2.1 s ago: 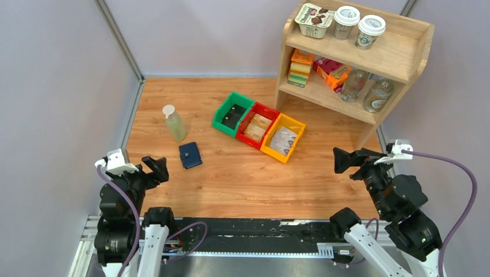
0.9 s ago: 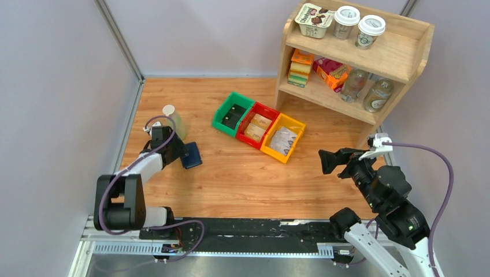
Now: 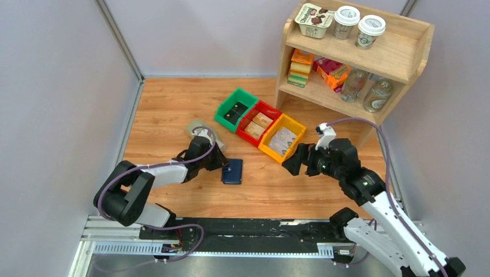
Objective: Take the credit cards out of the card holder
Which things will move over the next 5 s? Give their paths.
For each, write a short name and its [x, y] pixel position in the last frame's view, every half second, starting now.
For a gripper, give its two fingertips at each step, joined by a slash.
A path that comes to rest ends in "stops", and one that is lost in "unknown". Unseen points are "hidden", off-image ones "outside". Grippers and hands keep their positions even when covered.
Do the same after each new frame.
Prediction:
dark blue card holder: [232, 171] [237, 175] [238, 176] [238, 177] [238, 177] [239, 178] [240, 179] [241, 180] [241, 181] [242, 183] [245, 184]
robot's left gripper: [225, 163]/[228, 161] [215, 168]/[228, 164] [214, 172]/[228, 171] [223, 173]/[235, 175] [228, 176]/[239, 178] [227, 181]/[238, 182] [236, 173]/[244, 176] [235, 177]/[242, 180] [234, 176]/[234, 176] [225, 185]/[225, 185] [229, 184]/[229, 184]
robot's right gripper: [283, 164]/[301, 161] [268, 174]/[285, 172] [258, 174]/[274, 176] [248, 179]/[259, 182] [241, 178]/[246, 180] [247, 181]/[247, 181] [249, 182]/[249, 182] [249, 182]/[249, 182] [250, 182]/[250, 182] [251, 184]/[251, 184] [236, 175]/[258, 170]

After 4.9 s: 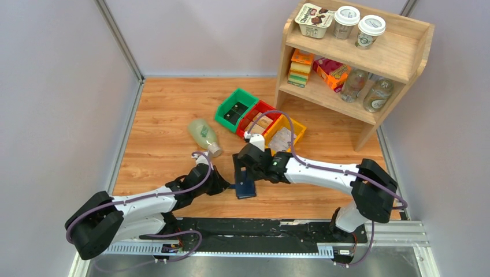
dark blue card holder: [245, 184] [244, 185] [241, 189] [237, 193] [237, 189] [237, 184] [238, 181] [235, 180] [233, 182] stops
robot's left gripper: [229, 184]/[229, 184] [228, 185]/[228, 185] [226, 185]/[226, 185] [220, 187]/[220, 187] [217, 184]/[217, 184] [226, 171]/[226, 171] [230, 169]/[230, 169] [212, 178]/[212, 178] [208, 186]/[208, 186] [209, 186]/[209, 186] [198, 187]/[210, 183]
robot's right gripper: [238, 176]/[260, 171] [234, 179]/[255, 172] [234, 179]/[254, 172] [239, 178]/[259, 171] [261, 195]/[275, 191] [253, 188]/[263, 186] [253, 182]/[264, 180] [244, 182]/[253, 180] [232, 177]/[245, 175] [225, 179]/[235, 177] [213, 187]/[223, 184]

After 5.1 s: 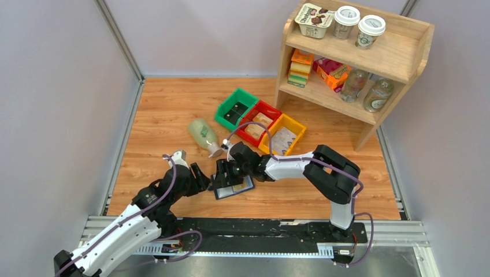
robot's left gripper: [199, 184]/[210, 180] [214, 172]/[220, 169] [214, 166]/[220, 164] [214, 177]/[222, 175] [217, 184]/[217, 184] [218, 184]/[218, 184] [214, 177]/[220, 175] [225, 175]/[226, 174] [223, 181]/[223, 181] [227, 179]/[230, 178] [233, 180]/[238, 178]
robot's right gripper: [213, 187]/[222, 185] [221, 177]/[224, 176] [226, 180]/[231, 178] [235, 168]/[248, 164] [233, 176]/[243, 174] [222, 180]/[227, 179] [228, 184]/[228, 184] [229, 183]/[229, 183] [237, 176]/[239, 176] [244, 180]/[246, 180] [243, 180]/[245, 180]

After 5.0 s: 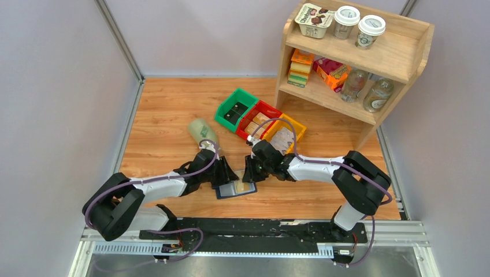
gold credit card: [241, 182] [242, 182] [243, 181] [244, 181] [243, 181] [241, 179] [238, 180] [236, 181] [235, 180] [233, 180] [230, 181]
robot's left gripper: [233, 180]/[238, 178] [236, 178]/[237, 177] [237, 179]/[237, 179] [237, 179]/[237, 179] [236, 179]/[238, 178] [237, 175]/[237, 175] [229, 180]/[229, 180] [227, 182]/[227, 182] [228, 183]/[228, 183] [227, 184]/[227, 184] [219, 185]/[224, 181]

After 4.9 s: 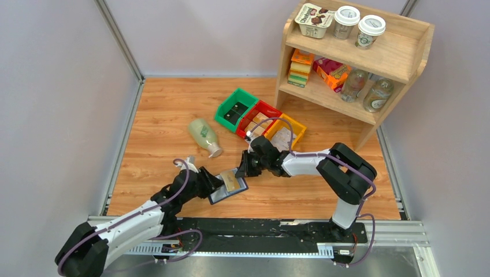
dark blue card holder: [227, 186] [225, 186] [224, 186] [224, 185] [224, 184] [224, 184] [228, 181] [237, 176] stops
gold credit card: [230, 181] [228, 182] [227, 182] [226, 182] [225, 181] [226, 181] [231, 178] [239, 174] stops
robot's left gripper: [220, 186]/[225, 182] [219, 185]/[221, 182] [216, 185]/[219, 181] [218, 185]/[223, 180] [222, 180]/[222, 180] [222, 180]/[222, 180] [223, 179]/[223, 179] [236, 172]/[236, 172] stops
robot's right gripper: [236, 176]/[237, 176] [235, 176]/[235, 176] [233, 177]/[234, 177] [233, 177]/[233, 177] [233, 177]/[233, 177] [232, 177]/[233, 177] [234, 176]/[234, 176] [250, 175]/[251, 175] [247, 175]/[247, 175] stops

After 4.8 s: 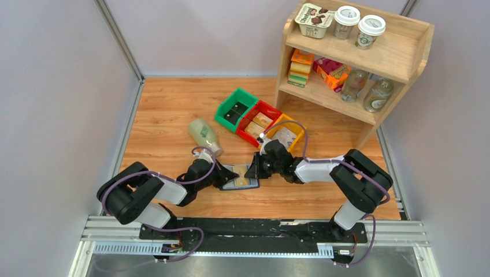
gold credit card: [240, 175] [241, 175] [240, 176] [240, 175] [240, 175] [238, 175] [234, 176] [231, 176] [226, 177] [229, 168] [238, 167]
robot's left gripper: [238, 175]/[238, 175] [238, 175]/[238, 175] [238, 175]/[238, 175] [237, 176]/[237, 176] [236, 174]/[236, 174] [234, 173]/[235, 173] [232, 173]/[232, 173] [226, 176]/[226, 176] [221, 173]/[221, 173] [224, 165]/[224, 165] [236, 163]/[236, 163]
robot's right gripper: [246, 176]/[246, 176] [248, 176]/[248, 176] [248, 176]/[248, 176] [247, 177]/[247, 177] [247, 176]/[247, 176] [246, 176]/[246, 176] [246, 176]/[246, 176] [245, 176]/[245, 176] [247, 175]/[247, 175] [246, 170]/[259, 161] [247, 169]/[250, 151]

